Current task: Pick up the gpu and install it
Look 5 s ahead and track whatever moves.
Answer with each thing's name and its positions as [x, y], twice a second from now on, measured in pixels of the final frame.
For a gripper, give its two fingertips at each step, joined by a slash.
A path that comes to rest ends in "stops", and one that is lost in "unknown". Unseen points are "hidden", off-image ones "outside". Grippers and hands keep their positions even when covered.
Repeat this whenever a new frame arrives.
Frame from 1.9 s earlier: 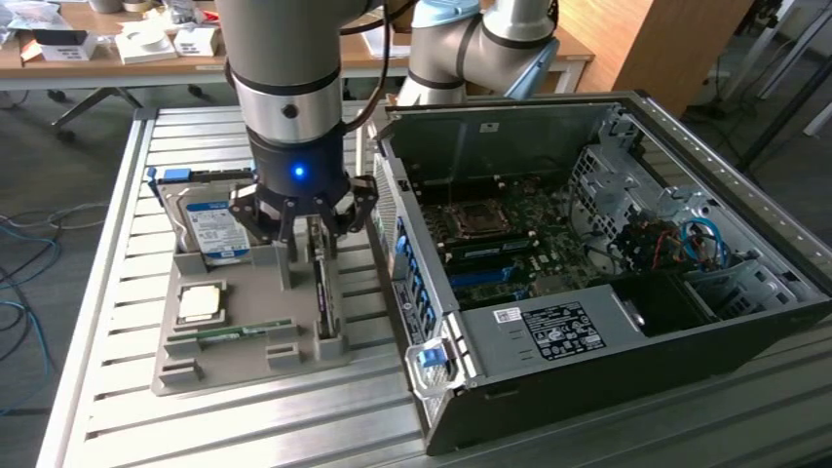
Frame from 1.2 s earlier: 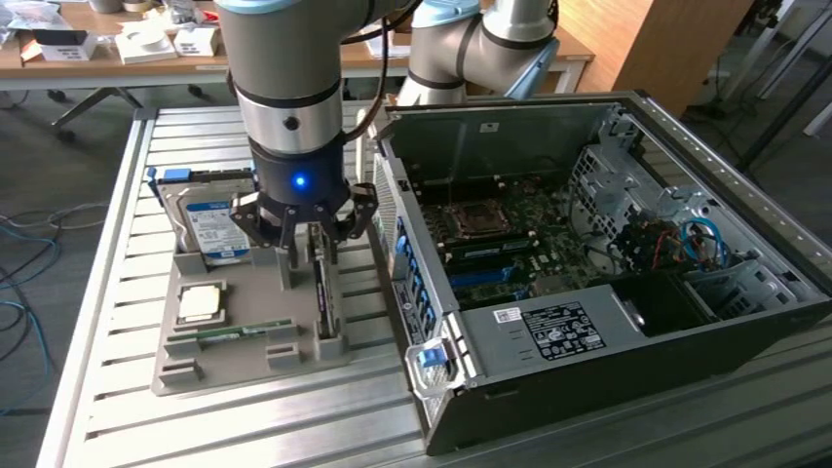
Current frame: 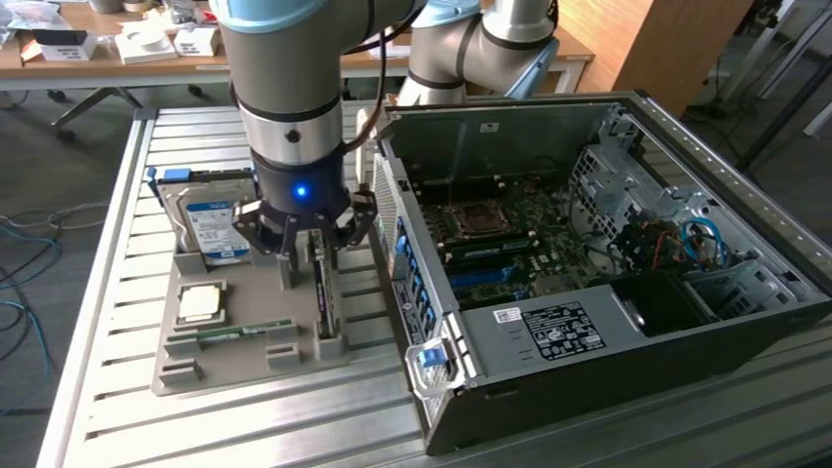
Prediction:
gripper: [335, 265]/[301, 269] [336, 267]/[301, 271] [336, 267]/[301, 271] [336, 270]/[302, 274] [336, 273]/[302, 277] [338, 273]/[304, 277] [339, 275]/[305, 279] stops

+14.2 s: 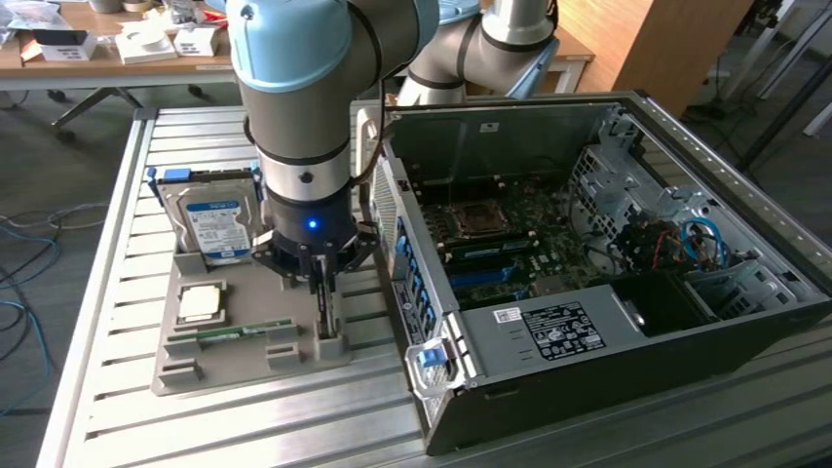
graphics card: [322, 290] [323, 289] [323, 288] [324, 288] [323, 284] [323, 275] [322, 266] [321, 256] [319, 243] [318, 229] [318, 214]
gripper: [333, 286]/[319, 288] [333, 286]/[319, 288] [333, 286]/[319, 288] [333, 285]/[319, 287] [332, 281]/[319, 282] [332, 272]/[318, 274] [331, 262]/[316, 264] [330, 250]/[315, 252] [329, 237]/[313, 239] [328, 223]/[311, 224] [326, 208]/[310, 210]

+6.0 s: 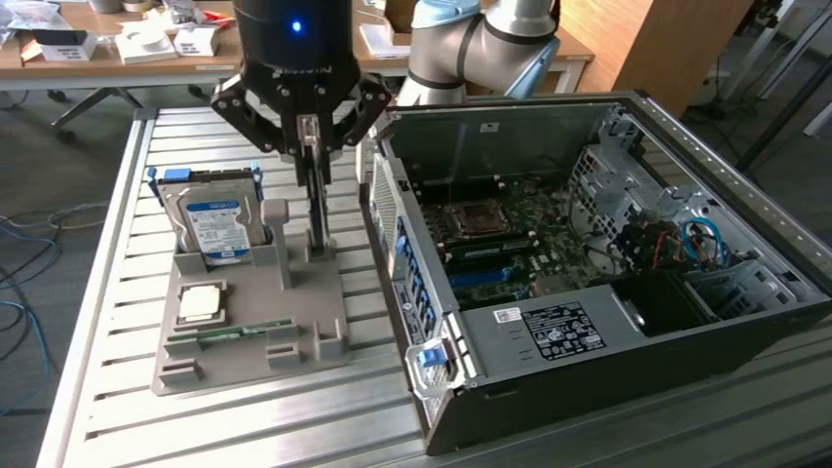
graphics card: [316, 185] [318, 178] [320, 171] [322, 164] [325, 157] [341, 155] [360, 153] [380, 153] [399, 152] [419, 151] [436, 150]
gripper: [324, 181]/[306, 183] [323, 166]/[304, 168] [322, 155]/[303, 156] [322, 154]/[303, 155] [330, 153]/[311, 154] [347, 151]/[329, 153] [367, 149]/[349, 151] [388, 147]/[370, 149] [408, 145]/[391, 147] [426, 143]/[409, 145] [441, 142]/[424, 143]

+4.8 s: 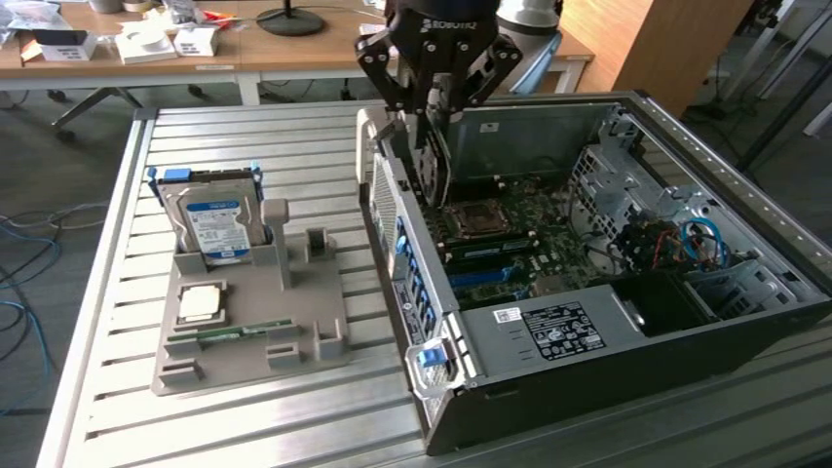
graphics card: [430, 151] [445, 150] [460, 148] [477, 146] [495, 144] [512, 142] [528, 140] [539, 138] [549, 137] [555, 135] [561, 134]
gripper: [435, 143]/[419, 144] [449, 141]/[432, 142] [465, 140]/[449, 141] [484, 138]/[468, 139] [502, 136]/[487, 137] [520, 134]/[505, 135] [537, 133]/[522, 134] [550, 132]/[535, 133] [559, 131]/[545, 132] [571, 130]/[557, 131] [580, 129]/[566, 130]

